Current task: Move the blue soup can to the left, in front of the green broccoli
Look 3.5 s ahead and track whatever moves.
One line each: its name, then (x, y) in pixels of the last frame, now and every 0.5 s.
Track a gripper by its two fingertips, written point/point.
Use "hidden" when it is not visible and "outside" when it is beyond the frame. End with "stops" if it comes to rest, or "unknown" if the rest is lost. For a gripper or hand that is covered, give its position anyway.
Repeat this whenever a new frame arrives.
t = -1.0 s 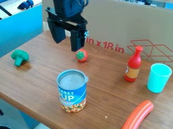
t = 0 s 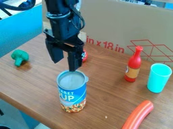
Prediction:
blue alphabet soup can: (72, 91) (72, 91) (72, 91) (72, 91) (60, 85) (41, 75) (26, 68) (26, 68)
black robot gripper: (59, 61)/(72, 70) (75, 70)/(88, 81) (71, 76)/(85, 88) (69, 81)/(82, 92) (53, 75)/(66, 86) (32, 63)/(46, 73) (18, 56)/(32, 65) (20, 45)/(35, 52)

